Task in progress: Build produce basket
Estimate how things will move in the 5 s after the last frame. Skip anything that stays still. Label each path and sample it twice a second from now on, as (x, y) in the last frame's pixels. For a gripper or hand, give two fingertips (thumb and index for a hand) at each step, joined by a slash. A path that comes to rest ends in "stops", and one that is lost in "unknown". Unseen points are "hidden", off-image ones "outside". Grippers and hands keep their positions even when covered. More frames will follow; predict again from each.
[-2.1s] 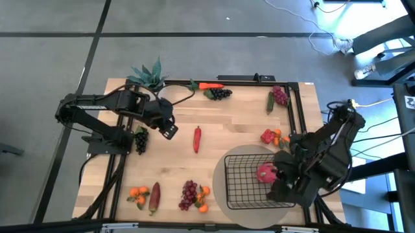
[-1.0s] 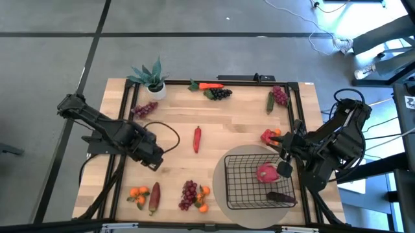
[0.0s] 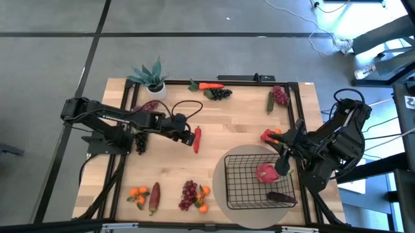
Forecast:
robot's left gripper: (190, 137)/(193, 138) (194, 144)/(197, 146) (196, 149)/(199, 151) (203, 149)/(205, 152) (202, 153)/(204, 155) (197, 153)/(199, 156) (190, 152)/(192, 155) (186, 144)/(188, 147) (188, 142)/(191, 144) stops
robot's right gripper: (265, 140)/(267, 136) (262, 132)/(264, 128) stops

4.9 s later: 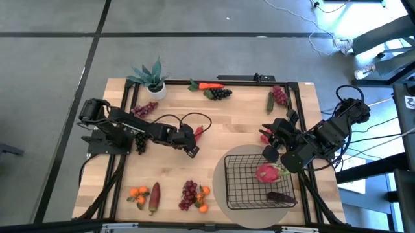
red chili pepper: (195, 137) (195, 137) (195, 136) (195, 136) (196, 136) (203, 135) (210, 133) (216, 133) stops
robot's left gripper: (191, 143)/(194, 145) (191, 143)/(194, 146) (191, 144)/(194, 146) (191, 143)/(194, 146) (192, 145)/(192, 145) (195, 143)/(196, 143) (204, 138)/(204, 138) stops
robot's right gripper: (260, 130)/(262, 126) (260, 130)/(262, 126) (260, 130)/(262, 126) (260, 130)/(262, 127) (260, 130)/(262, 127) (261, 138)/(263, 134) (252, 136)/(253, 132) (238, 132)/(239, 128) (232, 130)/(232, 126) stops

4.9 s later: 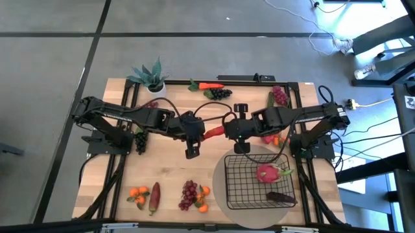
red chili pepper: (216, 131) (216, 131) (219, 129) (236, 148) (253, 167) (269, 181) (279, 187) (280, 190) stops
robot's left gripper: (205, 137)/(205, 138) (205, 136)/(206, 140) (203, 133)/(204, 138) (197, 123)/(198, 127) (188, 115)/(190, 119) (189, 118)/(190, 122) (190, 124)/(190, 129) stops
robot's right gripper: (230, 128)/(230, 128) (230, 128)/(230, 128) (233, 128)/(233, 128) (245, 129)/(245, 129) (264, 160)/(264, 160) (289, 188)/(289, 188) (293, 193)/(293, 193) (289, 196)/(289, 196) (290, 196)/(290, 195) (291, 194)/(291, 193) (298, 192)/(298, 192)

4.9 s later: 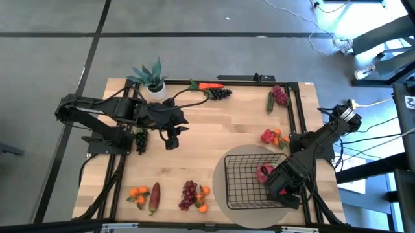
robot's left gripper: (189, 123)/(190, 128) (188, 120)/(189, 124) (178, 121)/(181, 124) (188, 108)/(191, 111) (197, 92)/(198, 96) (193, 83)/(193, 87) (193, 82)/(192, 86) (193, 80)/(192, 84) (194, 79)/(193, 82) (194, 81)/(193, 85) (195, 83)/(194, 86)
robot's right gripper: (297, 192)/(297, 191) (291, 184)/(291, 183) (270, 145)/(270, 144) (270, 117)/(271, 116) (261, 109)/(261, 108) (254, 100)/(254, 99) (251, 97)/(252, 97) (250, 95)/(251, 94) (249, 94)/(249, 93) stops

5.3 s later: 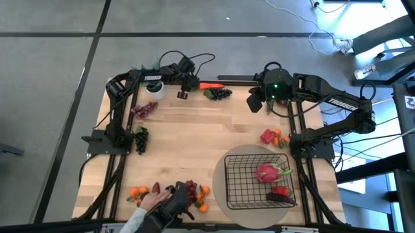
orange carrot with green leaves: (207, 85) (207, 86) (207, 86) (207, 86) (202, 83) (202, 85) (209, 98) (219, 114) (231, 134) (242, 154) (246, 166)
human hand: (171, 195)/(169, 190) (173, 199)/(170, 194) (174, 202)/(171, 198) (173, 207)/(170, 203) (171, 219)/(168, 213) outside outside outside outside outside outside
robot's left gripper: (194, 83)/(193, 87) (195, 86)/(194, 87) (195, 87)/(195, 87) (196, 83)/(196, 83) (197, 80)/(197, 80) (197, 80)/(197, 80) (202, 88)/(202, 88) (214, 101)/(214, 101) (224, 129)/(224, 129) (245, 152)/(245, 152) (248, 159)/(248, 159)
robot's right gripper: (250, 91)/(250, 91) (250, 91)/(250, 91) (250, 91)/(250, 91) (251, 92)/(251, 92) (251, 92)/(252, 92) (250, 93)/(251, 92) (247, 96)/(249, 90) (249, 114)/(249, 108) (264, 124)/(262, 118) (266, 132)/(264, 126) (272, 145)/(268, 138)

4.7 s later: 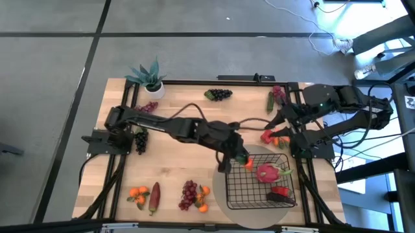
orange carrot with green leaves: (246, 162) (245, 167) (239, 169) (239, 166) (237, 164) (235, 163) (233, 162) stops
robot's left gripper: (248, 154)/(248, 154) (248, 161)/(248, 161) (238, 161)/(238, 161) (232, 160)/(232, 160) (228, 160)/(228, 160) (227, 158)/(227, 160) (227, 154)/(227, 158) (225, 154)/(225, 157) (225, 154)/(225, 157) (223, 153)/(223, 157) (221, 151)/(222, 154)
robot's right gripper: (268, 137)/(265, 131) (273, 146)/(269, 139) stops

